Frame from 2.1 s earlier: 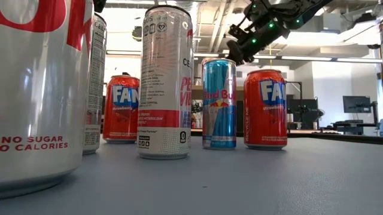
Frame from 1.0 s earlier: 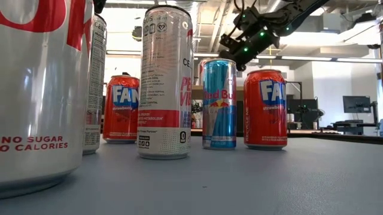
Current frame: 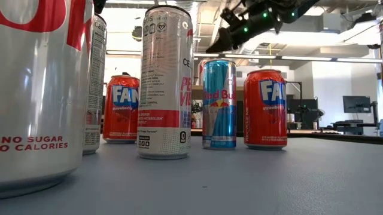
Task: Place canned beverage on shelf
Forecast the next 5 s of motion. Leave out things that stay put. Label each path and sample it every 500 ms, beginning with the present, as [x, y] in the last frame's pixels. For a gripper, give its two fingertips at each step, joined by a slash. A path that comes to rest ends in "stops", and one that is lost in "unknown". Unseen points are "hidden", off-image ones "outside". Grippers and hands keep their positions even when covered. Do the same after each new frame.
robot's left gripper: outside outside outside outside outside outside [125, 1]/outside stops
robot's right gripper: [208, 50]/[208, 50] [207, 46]/[211, 45] [213, 53]/[218, 53] [210, 63]/[218, 62] [210, 63]/[218, 62] [213, 43]/[220, 42] [212, 57]/[212, 57] [211, 55]/[211, 55] [208, 63]/[208, 63] stops

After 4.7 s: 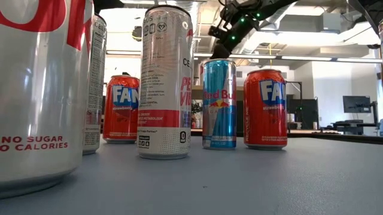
robot's left gripper: [124, 4]/outside [124, 4]/outside [123, 6]/outside [122, 8]/outside [122, 8]/outside [122, 9]/outside [122, 12]/[119, 2] [122, 11]/[119, 1] [122, 10]/outside [122, 2]/outside outside
robot's right gripper: [207, 64]/[207, 64] [205, 63]/[205, 63] [207, 52]/[207, 52] [212, 48]/[212, 48] [209, 53]/[209, 53] [210, 53]/[210, 53] [209, 50]/[210, 49] [217, 57]/[222, 56] [222, 63]/[229, 65] [213, 66]/[220, 68] [209, 67]/[217, 70]

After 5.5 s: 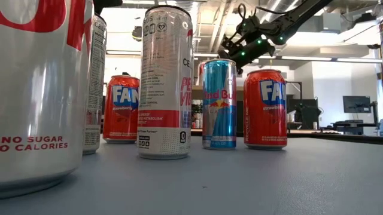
robot's right gripper: [207, 74]/[214, 76] [213, 78]/[216, 79] [216, 49]/[220, 50] [202, 52]/[211, 53] [200, 53]/[208, 56] [199, 60]/[207, 64] [201, 63]/[208, 67] [203, 65]/[208, 68] [206, 66]/[209, 69] [208, 66]/[208, 67] [212, 65]/[211, 67]

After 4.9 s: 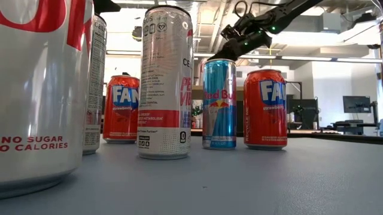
robot's right gripper: [211, 66]/[210, 67] [212, 62]/[210, 64] [209, 59]/[207, 63] [207, 59]/[206, 62] [207, 59]/[206, 62] [207, 60]/[206, 63] [207, 58]/[206, 62] [213, 42]/[212, 46] [222, 65]/[223, 65] [219, 60]/[219, 60] [215, 70]/[215, 70]

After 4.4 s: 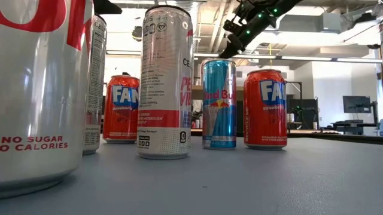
robot's right gripper: [219, 60]/[219, 60] [216, 70]/[216, 70] [212, 65]/[212, 65] [231, 38]/[231, 39] outside/[255, 15] [258, 33]/[248, 42] [274, 71]/[256, 76] [272, 13]/[255, 26] [274, 56]/[253, 63] [277, 65]/[252, 69] [271, 58]/[246, 63]

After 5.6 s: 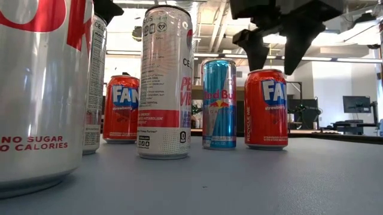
red strawberry Fanta can: [266, 110] [266, 110] [266, 110] [265, 110] [259, 99] [250, 80] [246, 74] [242, 69] [244, 70] stops
robot's left gripper: [123, 11]/outside [123, 11]/outside [124, 12]/outside [124, 13]/outside [122, 16]/outside [123, 17]/outside [123, 18]/outside [124, 18]/[114, 1] [126, 20]/[117, 5] stops
robot's right gripper: [286, 76]/[255, 81] [277, 77]/[246, 81] [280, 85]/[248, 87] [274, 85]/[249, 86] [265, 80]/[252, 83] [252, 42]/[247, 47] [242, 38]/[241, 40] [241, 57]/[241, 57] [240, 61]/[239, 60] [242, 58]/[241, 58] [242, 58]/[240, 57]

